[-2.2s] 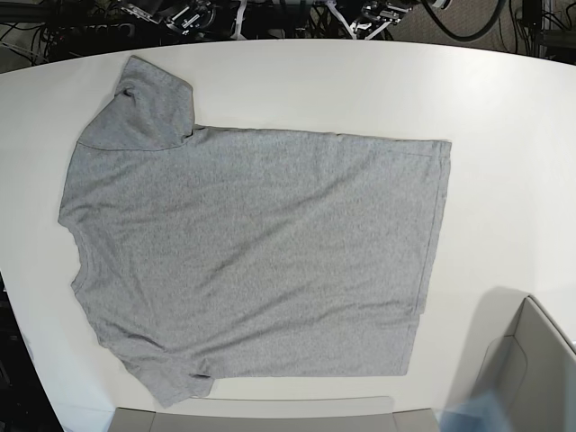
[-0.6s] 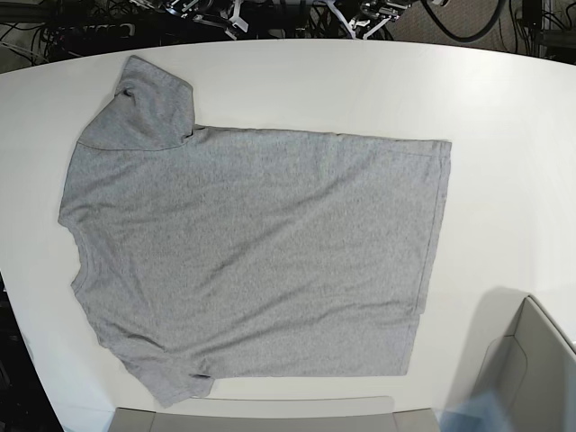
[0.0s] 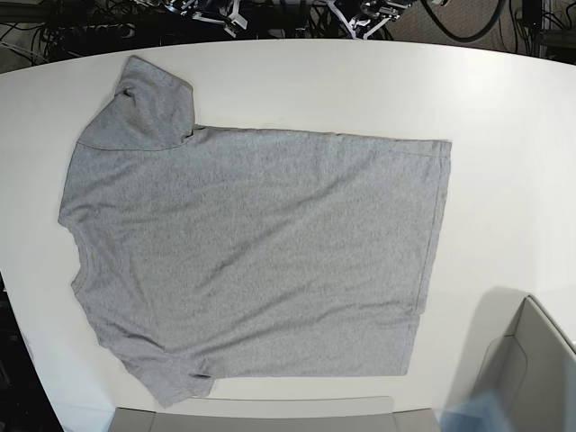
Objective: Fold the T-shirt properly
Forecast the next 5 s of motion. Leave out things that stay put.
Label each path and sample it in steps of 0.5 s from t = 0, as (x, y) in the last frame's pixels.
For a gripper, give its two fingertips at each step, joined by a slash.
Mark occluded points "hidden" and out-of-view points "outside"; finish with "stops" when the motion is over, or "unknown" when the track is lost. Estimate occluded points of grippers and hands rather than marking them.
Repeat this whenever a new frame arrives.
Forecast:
robot's left gripper: (330, 17)/(329, 17) (331, 7)/(330, 7) (375, 5)/(375, 5) (401, 9)/(400, 9) (477, 39)/(477, 39) (522, 113)/(522, 113) (525, 148)/(524, 148) (525, 151)/(524, 151) (474, 164)/(469, 163) (469, 174)/(464, 173) (451, 173)/(446, 171)
robot's right gripper: (243, 6)/(242, 6) (240, 4)/(240, 4) outside outside (196, 11)/(196, 11) (157, 81)/(156, 81) (173, 83)/(172, 84) (209, 86)/(208, 86) (173, 111)/(169, 113) (80, 172)/(77, 171) (126, 191)/(123, 194)

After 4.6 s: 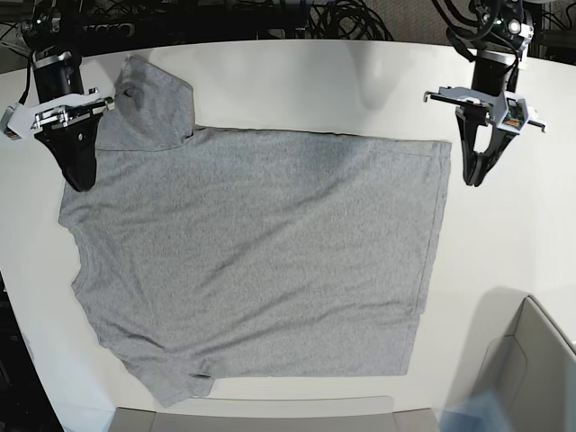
robot's left gripper: (462, 172)/(456, 170) (459, 181)/(454, 179) (455, 178)/(450, 176) (451, 176)/(446, 174) (444, 162)/(439, 160) (437, 161)/(432, 159) (435, 157)/(427, 155) (457, 168)/(447, 167) (453, 149)/(445, 149) (438, 153)/(430, 154) (430, 156)/(423, 157)
robot's right gripper: (83, 186)/(79, 186) (126, 189)/(123, 192) (143, 184)/(139, 186) (93, 186)/(86, 183) (97, 105)/(92, 100) (131, 97)/(126, 91) (153, 96)/(147, 92) stops

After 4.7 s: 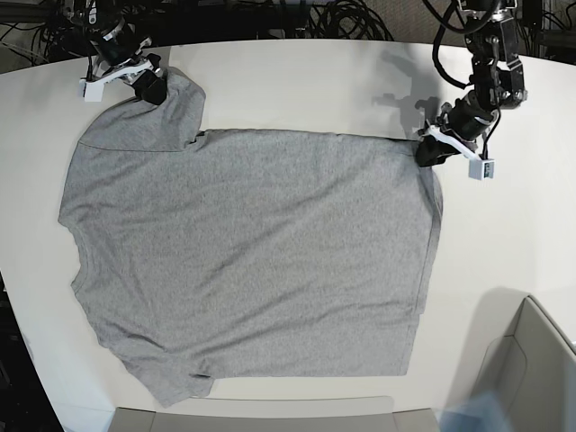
grey T-shirt: (243, 242) (248, 234) (252, 226) (263, 207) (268, 210) (267, 224) (267, 237) (266, 247) (265, 252) stops
robot's left gripper: (427, 151)/(419, 152) (429, 157)/(428, 157) (442, 133)/(441, 133) (468, 107)/(467, 107) (468, 117)/(466, 117) (472, 158)/(470, 158) (472, 181)/(471, 181) (463, 212)/(461, 213) (458, 221)/(456, 222) (460, 229)/(459, 229) (464, 228)/(460, 230)
robot's right gripper: (155, 94)/(149, 90) (156, 98)/(155, 97) (133, 78)/(133, 77) (92, 78)/(91, 77) (90, 105)/(89, 104) (92, 147)/(91, 146) (101, 183)/(100, 182) (107, 215)/(106, 215) (114, 235)/(113, 235) (124, 254)/(122, 253) (107, 276)/(91, 273)

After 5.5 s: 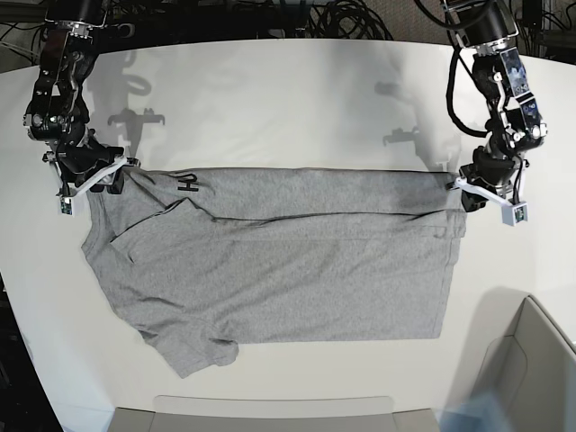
grey T-shirt: (264, 256) (264, 256) (264, 256) (263, 254) (260, 249) (257, 243) (255, 230) (254, 228) (260, 207) (267, 182) (268, 180)
robot's left gripper: (464, 203)/(459, 204) (421, 188)/(418, 188) (426, 188)/(423, 188) (429, 183)/(426, 183) (412, 204)/(412, 204) (423, 151)/(422, 151) (428, 154)/(427, 154) (413, 178)/(412, 178) (414, 116)/(413, 116) (417, 90)/(416, 90) (427, 137)/(427, 136)
robot's right gripper: (116, 189)/(101, 186) (137, 193)/(123, 190) (96, 206)/(82, 202) (120, 212)/(104, 211) (116, 195)/(116, 195) (106, 161)/(106, 161) (98, 153)/(98, 153) (102, 157)/(102, 157) (99, 144)/(99, 144) (100, 127)/(100, 127) (79, 194)/(79, 194)

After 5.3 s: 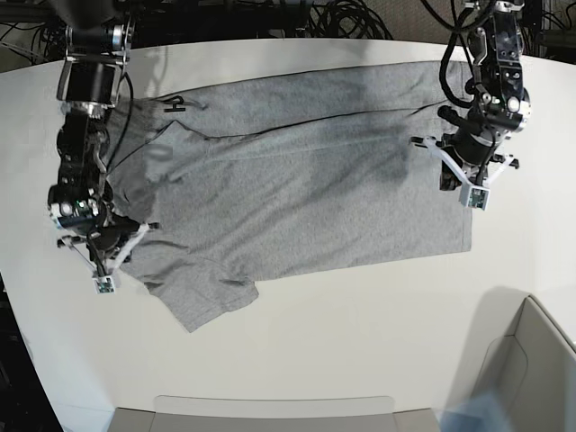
grey T-shirt: (268, 179) (269, 178) (276, 167) (277, 165) stops
robot's left gripper: (438, 172)/(438, 171) (427, 172)/(426, 172) (423, 181)/(423, 181) (423, 179)/(422, 179) (423, 180)/(422, 180) (424, 183)/(423, 183) (447, 231)/(438, 231) (455, 243)/(446, 243) (443, 242)/(434, 242) (445, 248)/(436, 248) (457, 251)/(444, 253)
robot's right gripper: (119, 247)/(119, 247) (110, 237)/(110, 237) (118, 157)/(118, 157) (118, 254)/(96, 254) (133, 258)/(116, 252) (164, 263)/(147, 258) (162, 263)/(145, 258) (157, 262)/(140, 257) (162, 265)/(145, 261) (176, 265)/(158, 263) (171, 265)/(153, 263)

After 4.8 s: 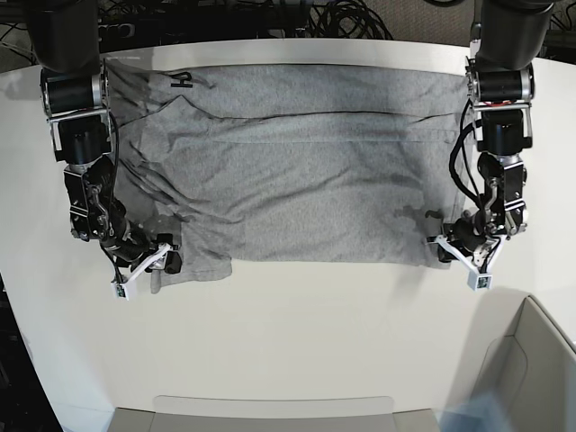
grey T-shirt: (281, 166) (281, 166) (281, 174) (281, 187) (279, 193) (284, 179) (282, 165) (279, 156) (275, 151) stops
robot's left gripper: (447, 252)/(435, 252) (448, 250)/(435, 250) (439, 253)/(438, 253) (459, 275)/(458, 275) (460, 270)/(459, 270) (473, 244)/(472, 244) (476, 216)/(475, 216) (473, 193)/(472, 193) (480, 174)/(479, 174) (477, 148)/(476, 148) (468, 156)/(453, 152)
robot's right gripper: (175, 265)/(157, 263) (171, 265)/(153, 263) (165, 278)/(163, 278) (156, 314)/(154, 314) (145, 317)/(144, 317) (134, 286)/(133, 286) (134, 245)/(132, 245) (128, 221)/(126, 221) (113, 199)/(112, 199) (119, 164)/(117, 164) (128, 166)/(110, 168)

